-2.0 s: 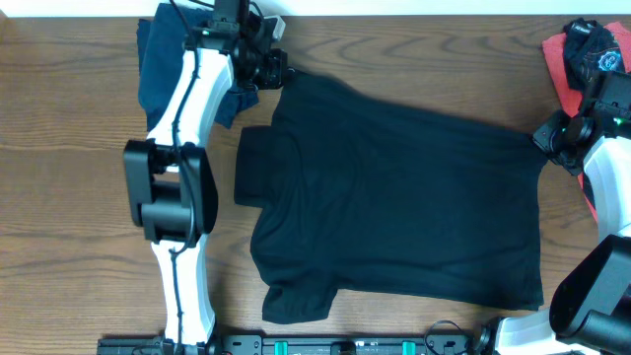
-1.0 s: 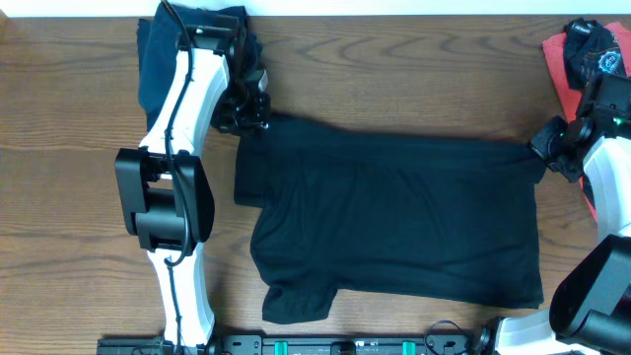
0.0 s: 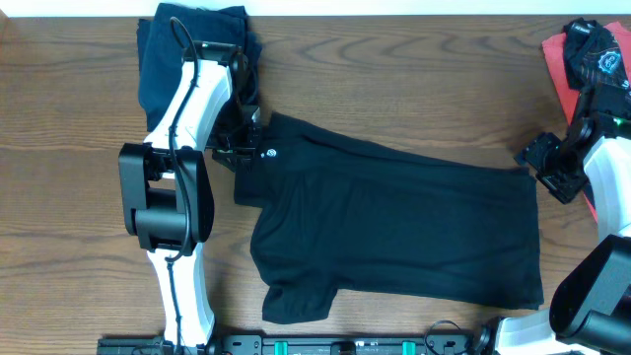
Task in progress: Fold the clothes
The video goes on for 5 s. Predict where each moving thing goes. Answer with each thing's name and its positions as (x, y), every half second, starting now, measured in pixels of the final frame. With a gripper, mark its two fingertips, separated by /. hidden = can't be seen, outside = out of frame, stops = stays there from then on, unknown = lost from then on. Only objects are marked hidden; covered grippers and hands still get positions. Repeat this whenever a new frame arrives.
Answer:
robot's left gripper: (243, 162)/(256, 163) (244, 136)/(273, 139) (259, 114)/(289, 120) (270, 130)/(292, 135) (280, 139)/(281, 139) (274, 163)/(275, 163) (260, 182)/(264, 182) (254, 164)/(267, 165) (255, 154)/(271, 157) stops
robot's right gripper: (524, 162)/(551, 189) (515, 157)/(547, 186) (497, 153)/(529, 178) (484, 152)/(518, 174) (484, 152)/(517, 175) (486, 154)/(516, 174) (484, 157)/(516, 178) (488, 154)/(523, 177) (509, 150)/(541, 169) (513, 154)/(539, 170) (510, 160)/(528, 170)

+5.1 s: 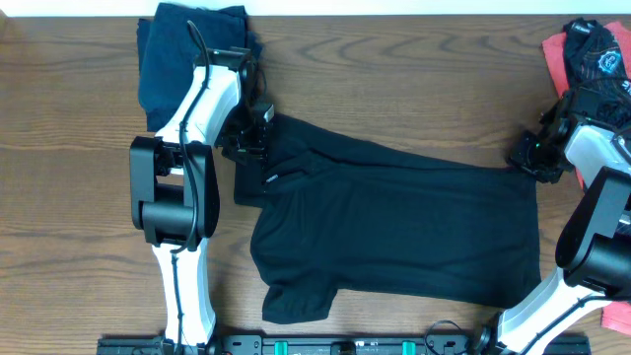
robot's left gripper: (254, 156)/(271, 158) (254, 156)/(271, 159) (254, 156)/(271, 159) (254, 157)/(271, 159) (249, 156)/(266, 158) (239, 155)/(256, 155) (257, 131)/(279, 133) (314, 126)/(331, 133) (335, 149)/(339, 151) (331, 164)/(335, 165) (288, 192)/(289, 192)
robot's right gripper: (513, 162)/(525, 169) (520, 167)/(520, 167) (521, 175)/(521, 175) (519, 192)/(519, 192) (530, 221)/(530, 221) (551, 221)/(557, 227) (529, 209)/(557, 233) (516, 198)/(543, 219) (508, 198)/(532, 215) (494, 209)/(516, 223) (487, 216)/(508, 231)

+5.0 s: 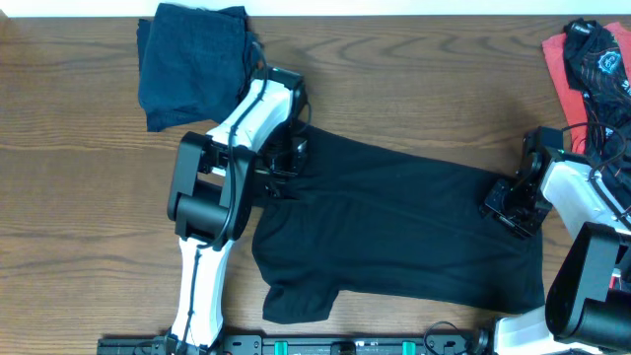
black t-shirt: (385, 220) (385, 220) (385, 220) (385, 220) (385, 220) (382, 219) (378, 218) (382, 208) (383, 199) (375, 199) (374, 199)
robot's left gripper: (288, 192)/(289, 192) (275, 172)/(276, 172) (293, 129)/(295, 129) (300, 161)/(301, 162) (282, 161)/(283, 161) (278, 163)/(279, 163) (264, 167)/(265, 167) (267, 163)/(268, 162) (276, 143)/(277, 142) (259, 151)/(260, 150) (240, 159)/(251, 156)
robot's right gripper: (487, 216)/(508, 231) (488, 214)/(508, 228) (492, 212)/(504, 221) (501, 216)/(501, 216) (501, 214)/(501, 214) (503, 215)/(503, 215) (514, 194)/(514, 194) (519, 165)/(519, 165) (526, 142)/(526, 142) (530, 149)/(530, 149) (509, 187)/(509, 187)

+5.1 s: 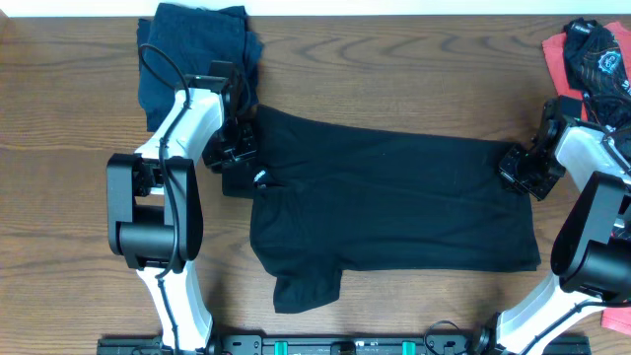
black t-shirt: (374, 199) (380, 191) (389, 185) stops
robot's left gripper: (233, 162)/(254, 156) (219, 156)/(260, 147) (217, 153)/(259, 145) (219, 138)/(265, 134) (206, 180)/(255, 176) (260, 242)/(304, 251) (301, 284)/(335, 293) (301, 290)/(334, 300) (313, 292)/(342, 301) (324, 302)/(325, 302) (323, 302)/(324, 303)
robot's right gripper: (508, 187)/(508, 187) (515, 166)/(515, 166) (518, 149)/(518, 149) (518, 138)/(550, 167) (528, 160)/(570, 197) (528, 161)/(569, 198) (527, 160)/(569, 197) (527, 161)/(569, 196) (525, 163)/(567, 198) (522, 170)/(561, 207) (559, 192)/(584, 231)

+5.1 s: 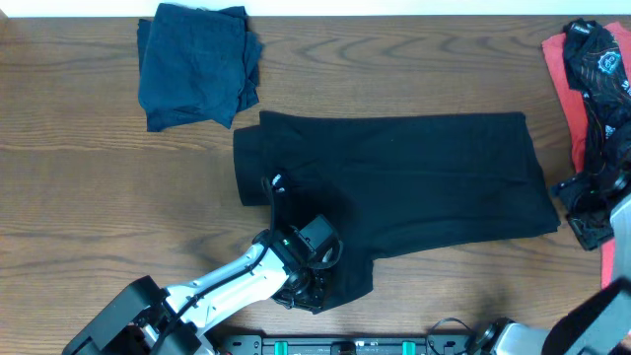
black t-shirt: (387, 187) (387, 187) (387, 187) (386, 189) (384, 192) (385, 184) (385, 177) (378, 171) stops
robot's left gripper: (323, 302)/(324, 303) (323, 302)/(324, 303) (323, 302)/(324, 303) (319, 305)/(320, 306) (326, 296)/(327, 297) (321, 268)/(322, 268) (309, 200)/(312, 201) (307, 163)/(310, 163) (279, 135)/(289, 135) (310, 190)/(330, 192) (318, 207)/(340, 203)
robot's right gripper: (557, 198)/(578, 232) (539, 213)/(557, 241) (539, 218)/(555, 243) (545, 231)/(547, 235) (542, 245)/(542, 245) (566, 220)/(566, 221) (569, 212)/(570, 213) (561, 181)/(561, 181) (560, 166)/(560, 167) (545, 166)/(548, 171) (543, 166)/(545, 171)

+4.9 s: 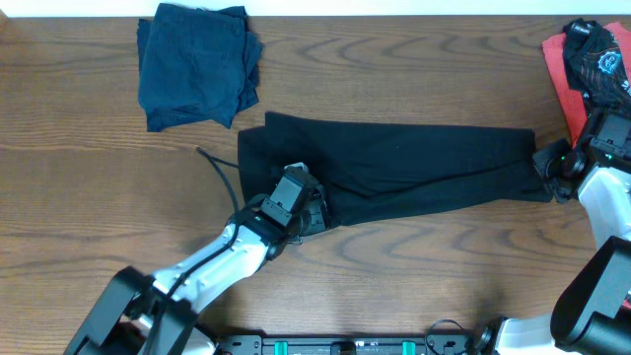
robot's left gripper: (316, 208)/(338, 205) (323, 200)/(345, 195) (332, 198)/(351, 194) (342, 186)/(345, 185) (352, 164)/(353, 163) (344, 137)/(345, 137) (336, 139)/(338, 139) (335, 136)/(337, 136) stops
robot's right gripper: (543, 166)/(545, 171) (542, 166)/(545, 173) (540, 170)/(544, 176) (539, 168)/(546, 180) (537, 163)/(549, 184) (527, 171)/(539, 192) (531, 157)/(544, 178) (533, 156)/(544, 176) (529, 158)/(541, 177) (535, 163)/(538, 167) (536, 166)/(536, 166)

